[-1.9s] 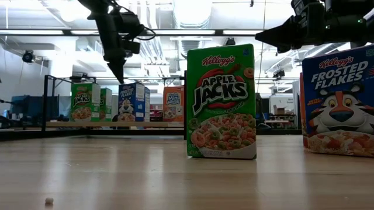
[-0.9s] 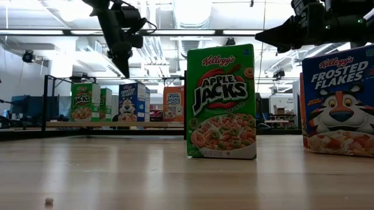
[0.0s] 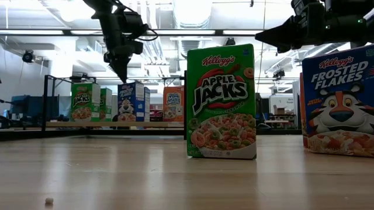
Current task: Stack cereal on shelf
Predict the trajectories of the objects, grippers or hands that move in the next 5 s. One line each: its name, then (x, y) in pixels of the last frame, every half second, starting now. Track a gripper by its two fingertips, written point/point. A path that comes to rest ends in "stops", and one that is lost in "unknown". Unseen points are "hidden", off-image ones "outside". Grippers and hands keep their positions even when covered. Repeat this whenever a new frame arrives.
robot's left gripper: (125, 83)/(125, 83) (128, 72)/(128, 72) (137, 36)/(137, 36) (126, 44)/(126, 44) (124, 63)/(124, 63) (122, 75)/(122, 75) (122, 81)/(122, 81) (119, 84)/(119, 84) (121, 81)/(121, 81) (120, 82)/(120, 82) (118, 89)/(118, 89)
robot's right gripper: (254, 37)/(253, 37) (253, 34)/(253, 34) (227, 30)/(227, 30) (188, 41)/(188, 41) (167, 56)/(168, 56) (154, 65)/(154, 65) (145, 78)/(145, 79) (143, 79)/(143, 79) (142, 82)/(143, 82) stops

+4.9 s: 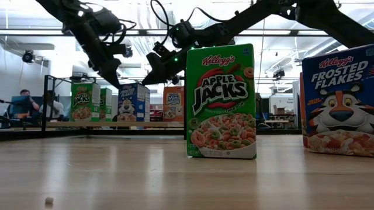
robot's left gripper: (119, 88)/(119, 88) (117, 88)/(117, 88) (116, 87)/(116, 87) (117, 68)/(117, 68) (127, 22)/(127, 22) outside outside outside stops
robot's right gripper: (143, 82)/(143, 82) (143, 83)/(143, 83) (143, 79)/(143, 79) (149, 52)/(149, 52) (179, 22)/(179, 22) (196, 11)/(196, 11) (314, 22)/(314, 22) (335, 38)/(335, 38) (316, 57)/(317, 60) (327, 80)/(323, 82) (321, 86)/(320, 87)

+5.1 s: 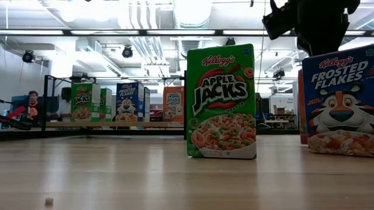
orange Mini Wheats box: (323, 106) (271, 78) (205, 9) (172, 2) (168, 46) (167, 81) (165, 92) (161, 93) (163, 94) (169, 99) (169, 99)
robot's right gripper: (320, 84)/(319, 86) (274, 64)/(276, 63) outside/(222, 3) outside (174, 33)/(177, 33) (171, 68)/(174, 67) (169, 79)/(171, 77) (165, 79)/(168, 78) (166, 79)/(168, 79) (164, 77)/(169, 77) (170, 37)/(174, 40)

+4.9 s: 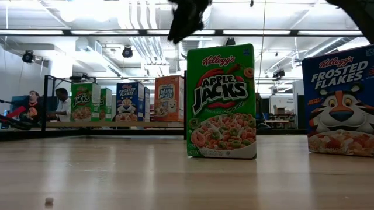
robot's left gripper: outside outside outside outside (158, 29)/(160, 26) (172, 49)/(171, 48) (173, 73)/(171, 72) (173, 82)/(171, 82) (173, 81)/(171, 82) (172, 74)/(172, 75) (174, 78)/(174, 78)
robot's right gripper: (168, 44)/(173, 46) (180, 22)/(182, 26) (205, 34)/(204, 38) (225, 24)/(222, 29) (237, 25)/(234, 29) (242, 24)/(238, 28) stops

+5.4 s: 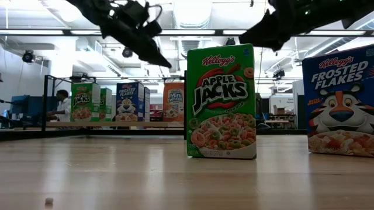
robot's left gripper: (171, 68)/(170, 67) (164, 32)/(163, 28) (156, 29)/(156, 25) (138, 20)/(137, 15) (133, 16)/(132, 11) (134, 16)/(132, 11) (137, 16)/(136, 12) (137, 16)/(136, 12) (138, 20)/(137, 15) (141, 16)/(138, 9) outside
robot's right gripper: (237, 39)/(238, 43) (221, 68)/(221, 68) (197, 90)/(197, 90) (190, 96)/(190, 96) (185, 93)/(185, 93) (184, 90)/(184, 90) (183, 87)/(183, 87) (184, 90)/(184, 90) (196, 94)/(196, 94) (210, 52)/(210, 52) (228, 10)/(228, 10)

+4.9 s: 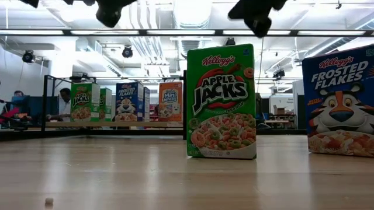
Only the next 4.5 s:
green Apple Jacks box: (221, 102) (221, 102) (221, 102) (221, 102) (221, 102) (221, 102) (218, 101) (193, 88) (132, 60) (100, 68)
robot's left gripper: outside outside outside (205, 17)/outside (215, 37)/(213, 19) (219, 62)/(219, 52) (218, 64)/(217, 58) (206, 51)/(199, 45) (146, 31)/(136, 28) (100, 42)/(95, 44)
robot's right gripper: (225, 19)/(225, 19) outside (261, 5)/(261, 5) (271, 8)/(271, 8) (273, 1)/(273, 1) outside outside outside (266, 14)/(266, 14) (260, 15)/(260, 15)

